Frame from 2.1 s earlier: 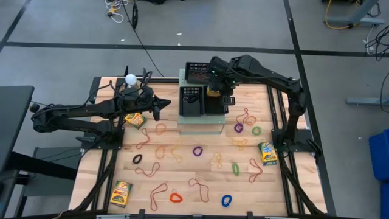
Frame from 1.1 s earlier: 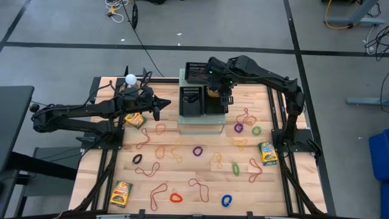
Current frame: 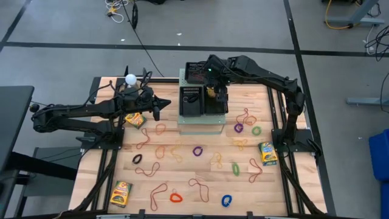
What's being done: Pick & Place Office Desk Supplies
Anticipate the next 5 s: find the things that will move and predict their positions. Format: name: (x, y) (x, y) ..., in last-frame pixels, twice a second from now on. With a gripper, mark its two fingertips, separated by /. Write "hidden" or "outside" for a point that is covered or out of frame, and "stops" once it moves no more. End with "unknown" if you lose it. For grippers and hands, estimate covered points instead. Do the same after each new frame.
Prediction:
robot's left gripper: (171, 102)/(171, 102) (171, 102)/(171, 102) (171, 99)/(171, 99) (170, 119)/(170, 119) (155, 146)/(157, 147) (155, 147)/(159, 149) (158, 147)/(158, 147) (157, 127)/(157, 127) (156, 142)/(158, 144) (160, 149)/(163, 152) (159, 148)/(161, 152)
robot's right gripper: (216, 89)/(216, 80) (216, 86)/(217, 74) (225, 90)/(226, 86) (229, 107)/(230, 107) (233, 111)/(233, 111) (226, 114)/(227, 113) (226, 114)/(226, 113) (227, 111)/(227, 111) (227, 110)/(227, 110) (226, 113)/(226, 113) (225, 115)/(226, 115)

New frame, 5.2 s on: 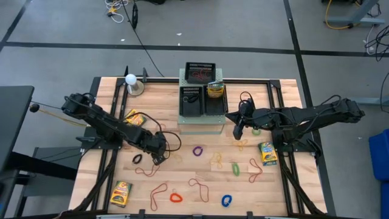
orange rubber band: hidden hidden hidden (161, 116) (173, 85) (195, 72) (201, 72) (200, 73) (197, 74) (195, 75) (194, 76)
robot's left gripper: (158, 149)/(160, 153) (159, 151)/(159, 151) (162, 146)/(162, 146) (169, 121)/(169, 121) (172, 79)/(172, 79) (192, 63)/(192, 63) (195, 68)/(198, 70) (192, 63)/(195, 66) (190, 67)/(193, 69) (191, 70)/(194, 71) (194, 80)/(194, 80)
robot's right gripper: (225, 115)/(226, 115) (225, 115)/(226, 115) (226, 112)/(227, 112) (226, 112)/(227, 112) (227, 110)/(227, 110) stops

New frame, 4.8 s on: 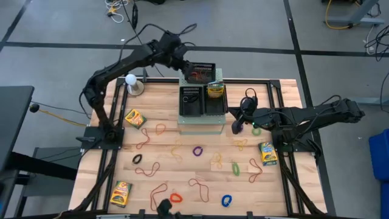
purple hair tie: (238, 128) (238, 128) hidden hidden hidden hidden (238, 128) (238, 128) (239, 125) (240, 119) (225, 110)
robot's left gripper: (191, 68)/(194, 70) (196, 101)/(196, 101) (187, 113)/(187, 113) (188, 110)/(188, 111) (187, 120)/(187, 120) (183, 118)/(184, 118) (183, 122)/(183, 122) (181, 120)/(181, 120) (181, 120)/(181, 120) (180, 120)/(180, 121) (177, 119)/(177, 119)
robot's right gripper: (227, 108)/(228, 108) (226, 113)/(226, 112) (226, 115)/(226, 115) (228, 124)/(228, 124) (242, 135)/(242, 135) (242, 129)/(242, 129) (241, 124)/(245, 123) (240, 127)/(246, 126) (242, 126)/(243, 126) (246, 121)/(246, 121) (230, 109)/(231, 108)

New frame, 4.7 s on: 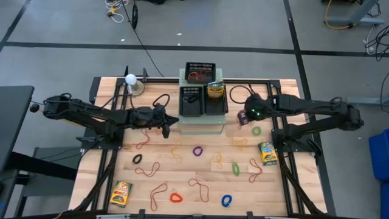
purple hair tie: (241, 116) (213, 107) (202, 104) (193, 101) stops
robot's left gripper: (179, 119)/(179, 119) (177, 119)/(177, 119) (177, 118)/(177, 118) (177, 117)/(178, 117) (181, 119)/(181, 119) (182, 128)/(182, 128) (161, 151)/(161, 152) (151, 169)/(153, 173) (149, 172)/(152, 177) (151, 167)/(151, 167) (157, 150)/(157, 150)
robot's right gripper: (245, 115)/(246, 114) (216, 105)/(217, 104) (199, 99)/(200, 98) (196, 98)/(201, 94) (208, 100)/(208, 99) (225, 105)/(225, 104) stops

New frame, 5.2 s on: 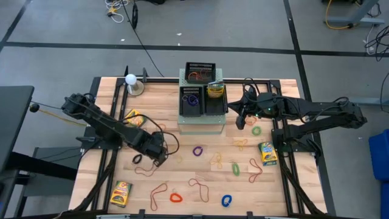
long red rubber band: (148, 170) (147, 170) (147, 169) (152, 156) (159, 112) (177, 71) (194, 68) (197, 71) (198, 75) stops
robot's left gripper: (155, 152)/(157, 153) (155, 157)/(157, 161) (156, 159)/(156, 161) (162, 153)/(162, 153) (160, 103)/(160, 103) (175, 57)/(175, 57) (193, 59)/(193, 59) (193, 62)/(194, 62) (191, 68)/(193, 70) (187, 73)/(188, 74) (181, 103)/(181, 103)

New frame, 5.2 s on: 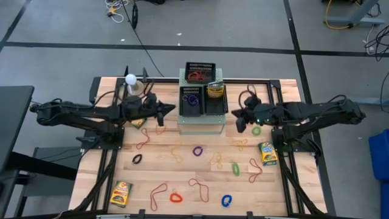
yellow rubber band: (216, 160) (216, 160) (216, 160) (216, 160) (216, 160) (216, 160) (216, 160) (216, 160) (217, 158) (224, 146) (238, 125)
robot's left gripper: (175, 106)/(176, 106) (174, 107)/(175, 107) (174, 107)/(175, 107) (174, 107)/(175, 107) (174, 107)/(175, 107) (174, 107)/(175, 107) (175, 107)/(175, 107) (175, 107)/(175, 107) (175, 107)/(175, 107) (174, 105)/(174, 105) (172, 98)/(172, 98)
robot's right gripper: (232, 113)/(232, 113) (234, 140)/(234, 139) (236, 159)/(240, 156) (236, 160)/(240, 157) (226, 153)/(228, 148) (218, 153)/(222, 148) (219, 157)/(221, 152) (219, 158)/(220, 153) (219, 155)/(220, 152) (227, 145)/(227, 145) (238, 116)/(238, 116)

